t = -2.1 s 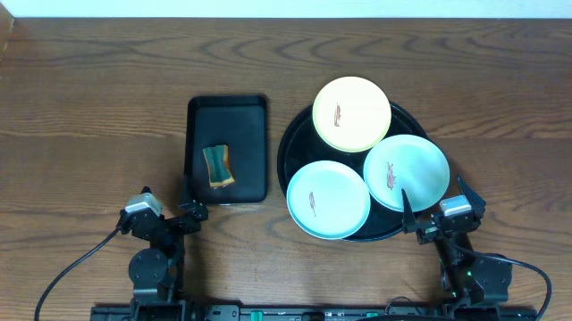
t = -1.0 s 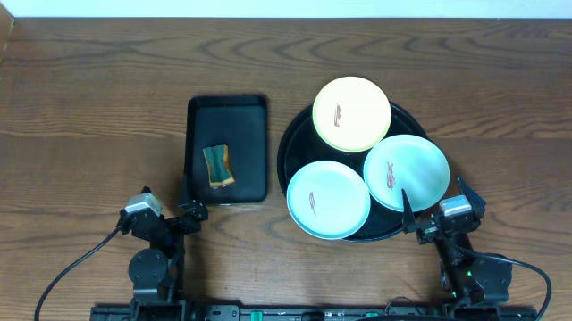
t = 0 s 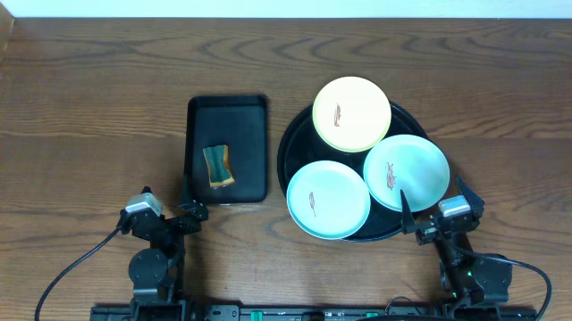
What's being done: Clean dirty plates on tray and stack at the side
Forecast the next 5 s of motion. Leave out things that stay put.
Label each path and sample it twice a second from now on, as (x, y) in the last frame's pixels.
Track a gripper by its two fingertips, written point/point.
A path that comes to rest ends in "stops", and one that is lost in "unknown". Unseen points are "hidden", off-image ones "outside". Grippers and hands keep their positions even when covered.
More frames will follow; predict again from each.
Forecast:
light green plate: (328, 200) (328, 200) (328, 200) (328, 200) (327, 199) (326, 193) (330, 182) stops
light green plate: (407, 173) (407, 173) (407, 173) (406, 173) (406, 176) (409, 183) (417, 180) stops
robot's left gripper: (149, 189)/(186, 178) (151, 177)/(191, 168) (186, 175)/(222, 159) (228, 184)/(267, 181) (239, 177)/(274, 177) (239, 176)/(274, 177) (236, 171)/(271, 170) (204, 168)/(238, 158) (204, 170)/(237, 163) (212, 173)/(231, 169) (222, 173)/(227, 172)
robot's right gripper: (401, 191)/(450, 176) (402, 176)/(453, 152) (380, 126)/(415, 121) (356, 194)/(377, 192) (362, 205)/(372, 205) (363, 193)/(363, 193) (365, 178)/(372, 180) (365, 175)/(372, 175) (365, 172)/(367, 172) stops

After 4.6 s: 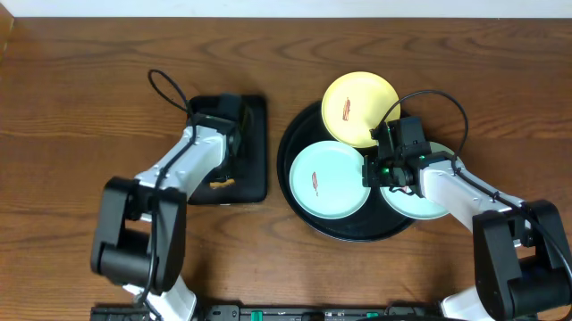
green and yellow sponge: (219, 166) (221, 166) (221, 170) (220, 176) (229, 173) (275, 152) (286, 160) (297, 168) (303, 172) hidden hidden
light green plate: (420, 180) (420, 180) (420, 180) (420, 180) (420, 180) (420, 180) (419, 183) (418, 186) (417, 189) (415, 193) (413, 197)
yellow plate: (360, 110) (360, 110) (360, 110) (360, 110) (360, 110) (360, 110) (363, 110) (365, 110) (369, 111) (374, 112) (380, 113)
robot's left gripper: (214, 175)/(230, 172) (213, 174)/(230, 170) (216, 171)/(222, 169) (207, 175)/(225, 170) (220, 180)/(222, 180) (271, 149)/(273, 149) (337, 170)/(339, 170) (311, 172)/(312, 171) (296, 163)/(297, 163) (327, 184)/(329, 184) (297, 150)/(299, 150)

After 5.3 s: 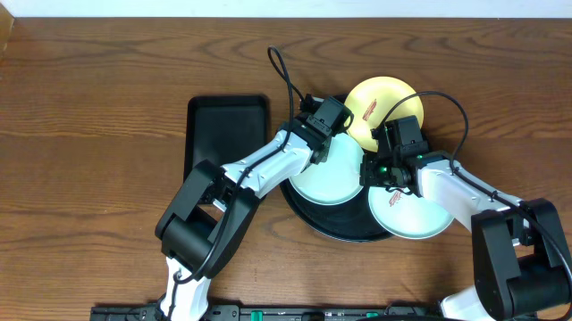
light green plate: (326, 169) (326, 171) (326, 174) (315, 165) (270, 125) (236, 120) (225, 103) (229, 96) (229, 96) (309, 87) (389, 78)
robot's left gripper: (300, 138)/(301, 138) (244, 106)/(246, 106) (221, 159)/(231, 157) (177, 149)/(205, 136) (150, 158)/(184, 140) (150, 174)/(188, 155) stops
robot's right gripper: (364, 174)/(364, 174) (364, 174)/(364, 174) (361, 172)/(361, 172) (355, 145)/(355, 145) (293, 105)/(293, 105) (260, 99)/(260, 99) (254, 94)/(254, 94) (256, 90)/(256, 90) (256, 90)/(256, 90) (281, 107)/(281, 107) (422, 83)/(422, 83)

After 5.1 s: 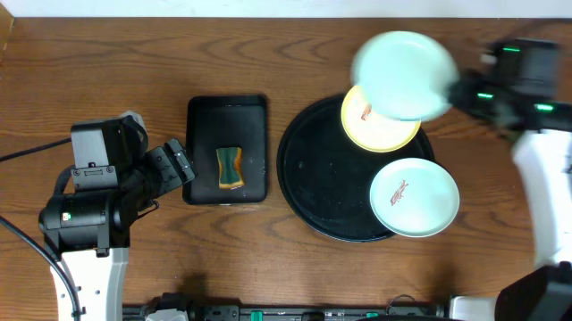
light green plate: (405, 76) (503, 125) (489, 150) stops
light green plate: (414, 197) (414, 197) (414, 197) (411, 194) (395, 181) (349, 174) stops
yellow plate: (381, 113) (381, 113) (381, 113) (377, 110) (357, 92) (343, 69) (343, 69) (343, 69) (336, 99) (345, 105) (349, 95)
robot's right gripper: (461, 91)/(461, 91) (533, 165)/(533, 165) (510, 137)/(525, 156) (440, 186)/(464, 197) (434, 193)/(434, 193) (389, 171)/(390, 171) (384, 122)/(393, 122) (364, 83)/(380, 85) (371, 107)/(371, 107) (384, 108)/(384, 108) (386, 108)/(387, 108)

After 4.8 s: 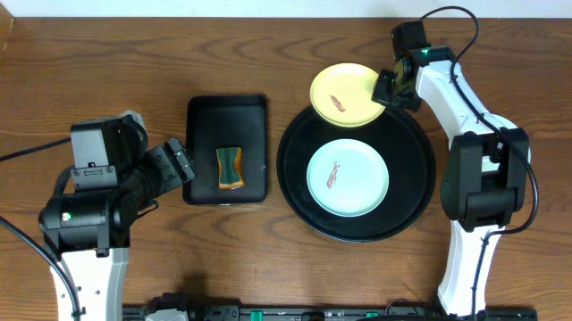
yellow plate: (349, 95) (350, 96) (351, 98) (351, 100) (344, 102) (341, 103) (341, 102) (337, 101) (333, 100) stops
robot's left gripper: (150, 173)/(188, 154) (150, 173)/(188, 154) (150, 173)/(188, 154) (148, 174)/(190, 153) (148, 174)/(190, 153) (148, 174)/(193, 152) (167, 171)/(211, 155) (186, 169)/(227, 162) (210, 162)/(235, 158) (228, 158)/(230, 158) (214, 170)/(233, 166)
robot's right gripper: (386, 102)/(386, 102) (382, 116)/(391, 118) (381, 125)/(393, 126) (383, 175)/(385, 175) (389, 172)/(389, 172) (377, 174)/(385, 173) (379, 185)/(386, 187) (381, 176)/(381, 176) stops

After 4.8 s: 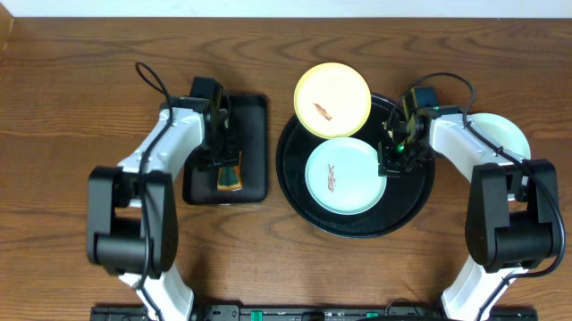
green and yellow sponge: (229, 170) (229, 173) (230, 175) (231, 178) (263, 180) (321, 178) (348, 178) (346, 178) (345, 178) (328, 179) (297, 166)
robot's left gripper: (218, 166)/(234, 163) (229, 181)/(234, 180) (218, 172)/(232, 169) (229, 175)/(230, 175) (272, 144)/(274, 144) (349, 170)/(351, 169) (338, 176)/(340, 176) (311, 167)/(312, 167) (347, 167)/(349, 166) (309, 173)/(311, 173) (292, 156)/(294, 157)

